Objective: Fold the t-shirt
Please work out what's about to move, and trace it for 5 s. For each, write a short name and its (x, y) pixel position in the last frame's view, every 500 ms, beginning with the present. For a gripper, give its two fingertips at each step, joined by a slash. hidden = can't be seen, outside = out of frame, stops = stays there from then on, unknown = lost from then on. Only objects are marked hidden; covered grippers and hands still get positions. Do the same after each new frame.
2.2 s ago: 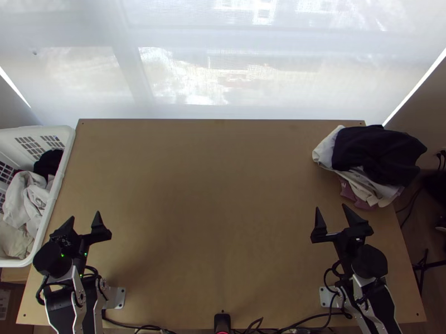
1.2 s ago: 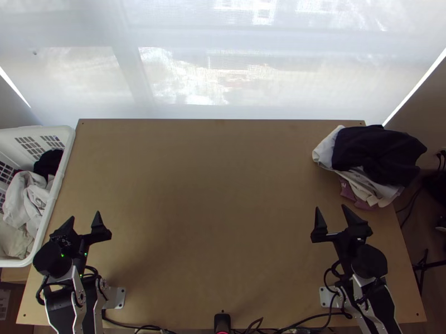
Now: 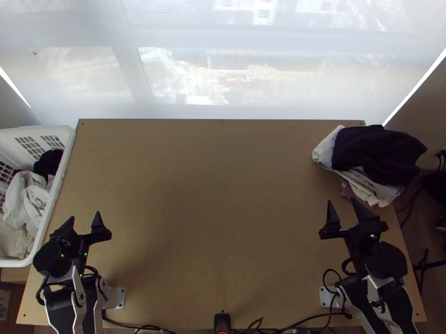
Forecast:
light grey t-shirt: (26, 200) (26, 200) (26, 200) (26, 200) (26, 200) (26, 200) (26, 200) (26, 200) (23, 199) (19, 186) (23, 156)
robot's left gripper: (75, 217)/(101, 212) (78, 217)/(104, 213) (66, 210)/(94, 206) (16, 192)/(45, 179) outside/(15, 180) outside/(10, 184) outside/(17, 196) (12, 208)/(13, 207) outside outside outside
robot's right gripper: (327, 200)/(351, 196) (331, 185)/(365, 179) (330, 180)/(364, 169) (333, 184)/(367, 172) (341, 196)/(375, 184) (342, 199)/(377, 187) (345, 203)/(378, 189) (343, 203)/(376, 189) (343, 203)/(376, 188) (345, 200)/(379, 185) (349, 206)/(385, 191)

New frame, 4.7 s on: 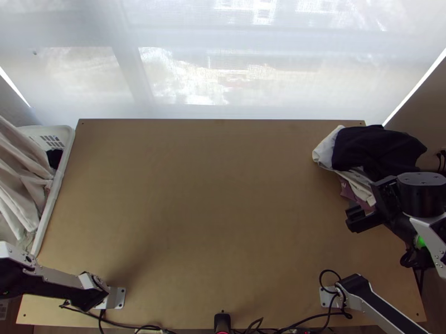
light grey t-shirt: (18, 177) (26, 142) (114, 163) (176, 186) (188, 206) (190, 216) (191, 217) stops
robot's left gripper: outside outside (139, 34)/(139, 34) (280, 149)/(280, 149) (319, 230)/(319, 230) (301, 206)/(316, 239) (226, 132)/(248, 157) (124, 113)/(155, 126) (75, 147)/(108, 152) (63, 162)/(97, 164) (62, 169)/(95, 171)
robot's right gripper: (347, 202)/(382, 187) (351, 208)/(386, 193) (357, 210)/(393, 198) (364, 213)/(401, 203) (363, 218)/(400, 206) (351, 214)/(385, 201) (316, 194)/(344, 177) (258, 193)/(276, 171) (223, 210)/(235, 189) (215, 210)/(225, 193) (217, 197)/(217, 196)

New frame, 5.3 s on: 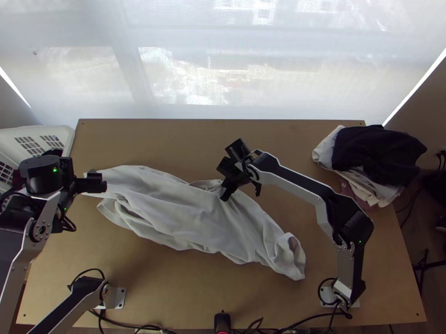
light grey t-shirt: (196, 215) (200, 202) (209, 185) (219, 173) (221, 172) (221, 173) (222, 173) (224, 173) stops
robot's left gripper: (63, 170)/(96, 171) (67, 173)/(99, 175) (85, 184)/(115, 189) (116, 199)/(140, 210) (145, 215)/(164, 231) (166, 221)/(183, 238) (180, 227)/(185, 232) (175, 213)/(175, 213) (178, 216)/(178, 216) (188, 203)/(198, 218) (194, 207)/(202, 219)
robot's right gripper: (220, 185)/(221, 185) (230, 151)/(231, 151) (255, 112)/(256, 111) (277, 96)/(278, 95) (273, 99)/(274, 99) (273, 106)/(274, 105) (278, 107)/(279, 107) (288, 112)/(289, 112) (290, 115)/(291, 114) (285, 117)/(286, 116) (285, 118)/(285, 117)

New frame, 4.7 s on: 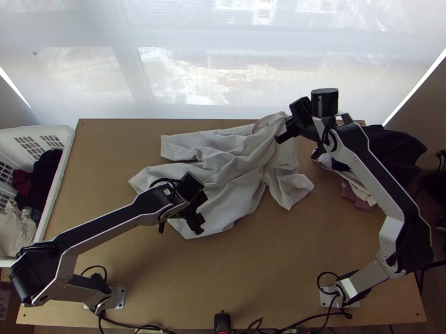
light grey t-shirt: (226, 173) (225, 169) (225, 165) (224, 162) (223, 163) (223, 164) (223, 164) (223, 163) (224, 163) (229, 160) (232, 152)
robot's left gripper: (192, 204)/(201, 219) (197, 212)/(198, 214) (187, 193)/(187, 193) (164, 155)/(164, 155) (157, 146)/(168, 157) (167, 167)/(185, 179) (185, 176)/(201, 188) (193, 182)/(202, 189) (191, 180)/(191, 180) (180, 161)/(180, 161) (145, 128)/(145, 128)
robot's right gripper: (285, 117)/(285, 117) (285, 118)/(285, 118) (286, 116)/(287, 116) (287, 119)/(288, 119) (286, 123)/(287, 123) (284, 125)/(285, 125) (285, 124)/(286, 124) (288, 124)/(288, 123) (290, 124)/(291, 124) (295, 119)/(296, 119) (316, 101)/(317, 101)

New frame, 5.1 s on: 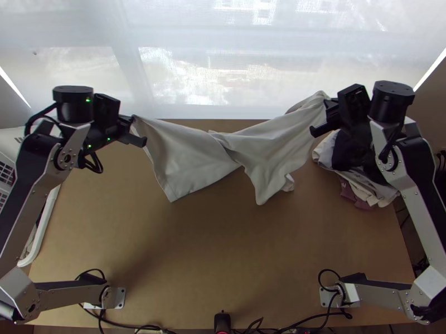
light grey t-shirt: (233, 150) (224, 140) (225, 155) (222, 173) (217, 179) (215, 181) (215, 181) (215, 181) (214, 180) (211, 179) (218, 164)
robot's left gripper: (135, 120)/(135, 120) (94, 98)/(94, 98) (100, 120)/(100, 120) (120, 148)/(120, 148) (130, 159)/(130, 159) (133, 160)/(133, 160) (134, 162)/(134, 162) (133, 162)/(133, 162) (131, 162)/(131, 162) (125, 157)/(125, 157) (116, 143)/(116, 143)
robot's right gripper: (323, 98)/(324, 98) (354, 87)/(355, 87) (340, 109)/(341, 108) (297, 119)/(297, 118) (274, 138)/(293, 127) (260, 181)/(279, 163) (250, 223)/(263, 200) (242, 224)/(252, 203) (248, 204)/(249, 202) (273, 163)/(273, 163) (306, 120)/(306, 120)

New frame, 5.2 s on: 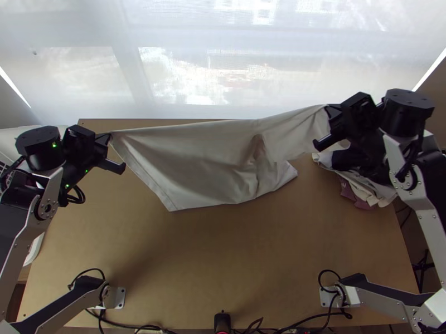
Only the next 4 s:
light grey t-shirt: (220, 158) (228, 140) (226, 127) (223, 141) (224, 159) (231, 143) (236, 165) (231, 197) (217, 205)
robot's left gripper: (110, 135)/(110, 135) (87, 105)/(87, 105) (21, 69)/(21, 69) outside outside outside outside (17, 150)/(17, 150) (112, 150)/(112, 150)
robot's right gripper: (325, 104)/(325, 103) (372, 65)/(372, 64) (426, 16)/(427, 16) outside outside outside outside outside (323, 114)/(323, 113)

